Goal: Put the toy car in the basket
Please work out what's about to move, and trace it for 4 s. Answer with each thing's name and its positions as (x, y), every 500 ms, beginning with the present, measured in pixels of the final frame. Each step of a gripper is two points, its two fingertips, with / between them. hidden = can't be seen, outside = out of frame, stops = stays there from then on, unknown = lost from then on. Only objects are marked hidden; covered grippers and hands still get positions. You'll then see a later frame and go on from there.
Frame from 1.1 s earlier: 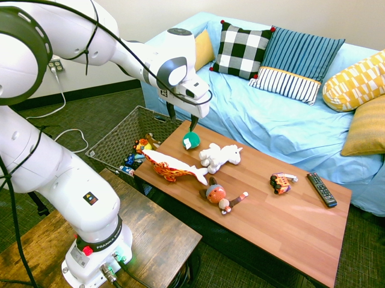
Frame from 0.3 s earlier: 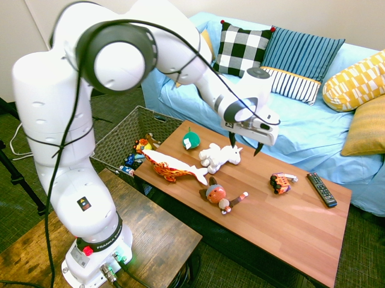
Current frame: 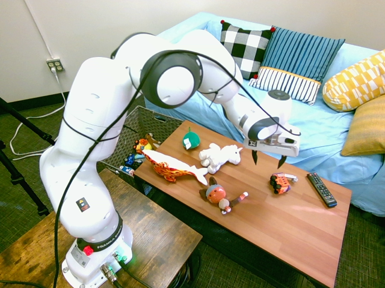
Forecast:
orange toy car: (282, 183) (282, 183) (282, 183) (285, 173) (289, 164) (228, 132) (166, 108) (139, 112) hidden
gripper: (276, 165)/(256, 162) (294, 177)/(275, 175) (289, 181)/(270, 179) (285, 181)/(269, 180) (290, 167)/(277, 165) (236, 110)/(224, 111) (150, 101)/(140, 103) (145, 109)/(136, 111) (158, 101)/(144, 104)

